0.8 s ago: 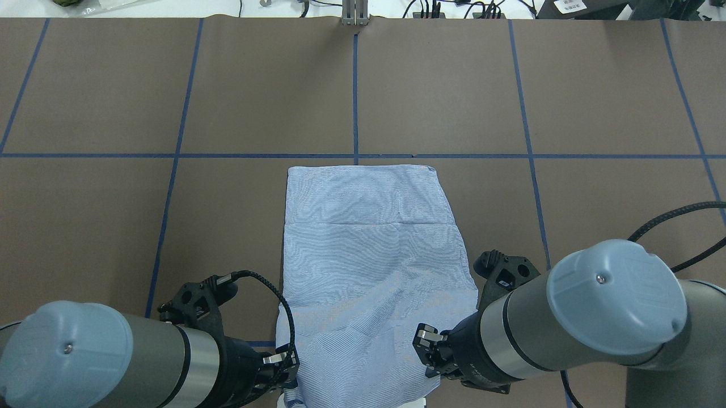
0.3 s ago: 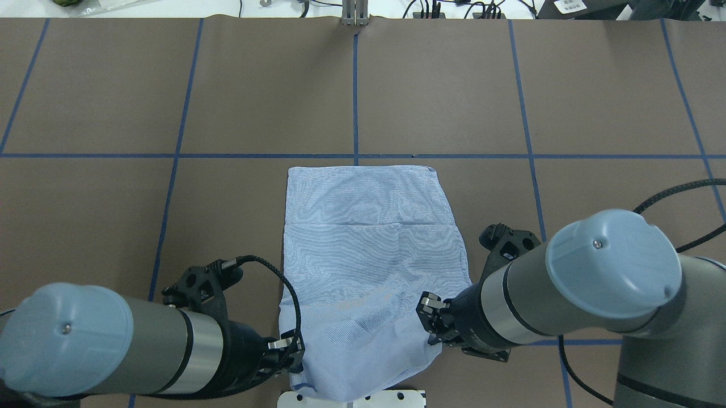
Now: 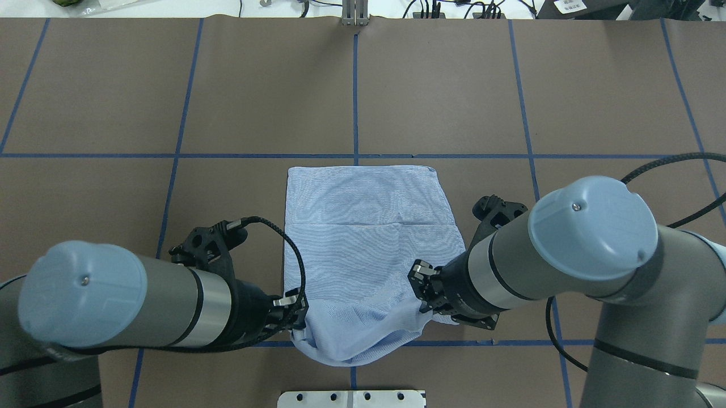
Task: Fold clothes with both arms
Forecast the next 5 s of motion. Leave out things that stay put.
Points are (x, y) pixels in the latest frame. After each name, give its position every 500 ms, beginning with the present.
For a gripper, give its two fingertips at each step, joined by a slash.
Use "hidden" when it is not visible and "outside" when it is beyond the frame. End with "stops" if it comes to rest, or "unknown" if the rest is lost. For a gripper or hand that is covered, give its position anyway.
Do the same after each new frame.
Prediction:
light blue striped shirt: (368, 261) (375, 246) (379, 238) (376, 229) (374, 224) (373, 221) stops
robot's left gripper: (301, 323)/(301, 323) (303, 263)/(304, 263) (302, 230)/(302, 230) (301, 210)/(302, 210) (300, 198)/(300, 198) (305, 189)/(305, 189) (274, 165)/(298, 151) (246, 158)/(281, 140) (174, 124)/(212, 115) (68, 77)/(111, 80) outside
robot's right gripper: (425, 308)/(426, 309) (437, 242)/(438, 243) (433, 207)/(434, 208) (420, 178)/(422, 179) (409, 158)/(410, 159) (408, 155)/(412, 158) (396, 138)/(427, 156) (386, 143)/(426, 160) (443, 126)/(484, 135) (567, 112)/(611, 110) (703, 131)/outside

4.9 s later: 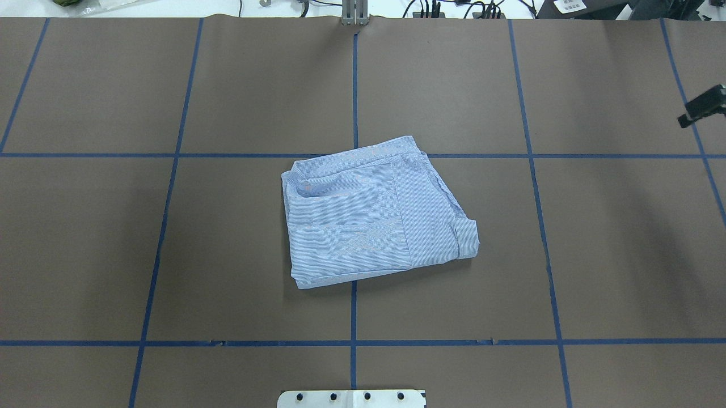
robot's right gripper: (680, 126)/(722, 119) outside outside outside outside outside outside outside outside outside outside

